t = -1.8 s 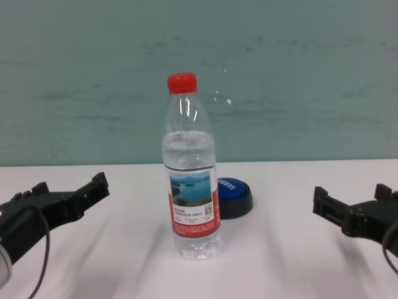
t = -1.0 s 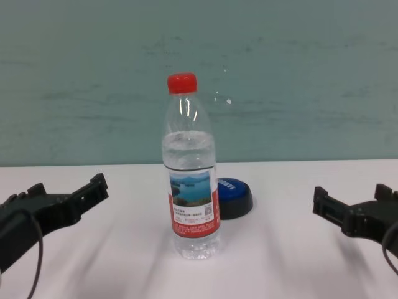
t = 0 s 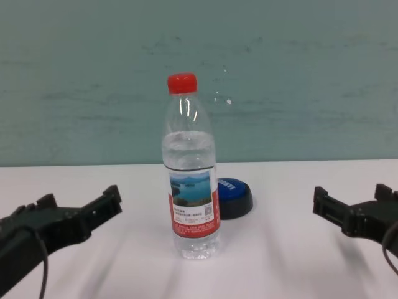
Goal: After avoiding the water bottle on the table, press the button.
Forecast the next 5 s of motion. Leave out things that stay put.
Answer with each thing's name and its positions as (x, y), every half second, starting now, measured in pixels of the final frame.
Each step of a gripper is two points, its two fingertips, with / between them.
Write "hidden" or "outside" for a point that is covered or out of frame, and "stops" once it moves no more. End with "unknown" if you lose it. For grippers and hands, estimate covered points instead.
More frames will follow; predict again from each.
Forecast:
robot's left gripper: (38, 185)/(101, 194) (52, 191)/(115, 201) (62, 194)/(123, 204) (69, 193)/(128, 205) (77, 191)/(134, 204) (85, 192)/(140, 206) (90, 195)/(144, 209) (94, 194)/(148, 208) stops

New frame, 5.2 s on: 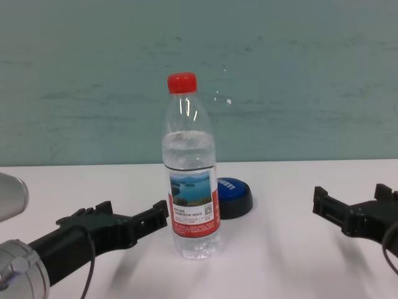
robot's left gripper: (95, 192)/(148, 206) (88, 190)/(143, 204) (78, 191)/(134, 205) (61, 192)/(120, 206) (40, 192)/(100, 205) (22, 188)/(82, 201) (11, 183)/(70, 196) (5, 178)/(62, 191) (11, 167)/(65, 181) (27, 155)/(78, 170) (40, 148)/(89, 165)

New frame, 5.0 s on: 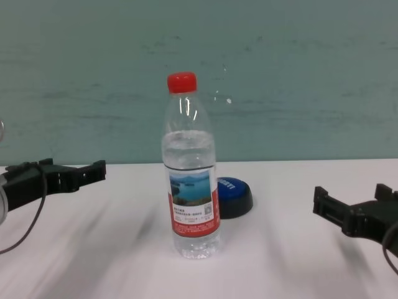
robot's left gripper: (40, 148)/(89, 165) (59, 144)/(105, 162) (78, 142)/(121, 162) (90, 139)/(133, 159) (101, 136)/(142, 157) (108, 135)/(149, 156) (113, 135)/(153, 156) (116, 135)/(157, 156) (113, 135)/(153, 156) (107, 136)/(148, 157) (106, 136)/(148, 156)

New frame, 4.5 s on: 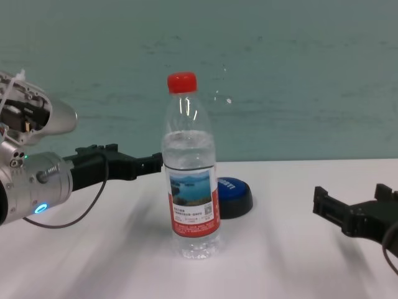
robot's left gripper: (107, 136)/(148, 157) (106, 136)/(148, 156) (98, 134)/(141, 154) (80, 135)/(126, 155) (61, 137)/(109, 156) (48, 139)/(99, 159) (47, 145)/(101, 165) (48, 157)/(103, 175) (52, 169)/(107, 188) (53, 174)/(108, 191) (54, 173)/(109, 191)

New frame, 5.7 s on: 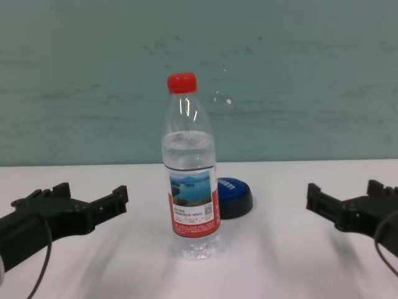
robot's right gripper: (301, 183)/(355, 182) (276, 170)/(327, 167) (264, 154)/(315, 151) (264, 147)/(314, 144) (255, 146)/(304, 141) (245, 148)/(292, 143) (235, 152)/(281, 145) (220, 154)/(265, 145) (206, 153)/(251, 142) (200, 153)/(244, 141) (203, 156)/(247, 143)

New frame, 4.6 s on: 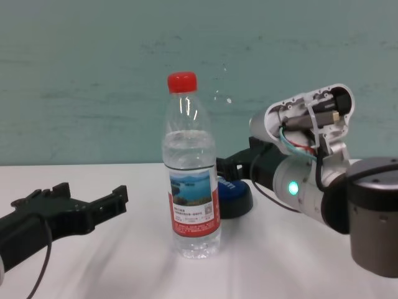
robot's right gripper: (200, 153)/(244, 141) (204, 157)/(248, 144) (207, 163)/(250, 148) (208, 168)/(250, 153) (208, 172)/(249, 156) (208, 175)/(249, 158) (211, 177)/(252, 160) (213, 172)/(254, 157) (222, 159)/(265, 147) (242, 150)/(286, 141) (263, 146)/(308, 137)

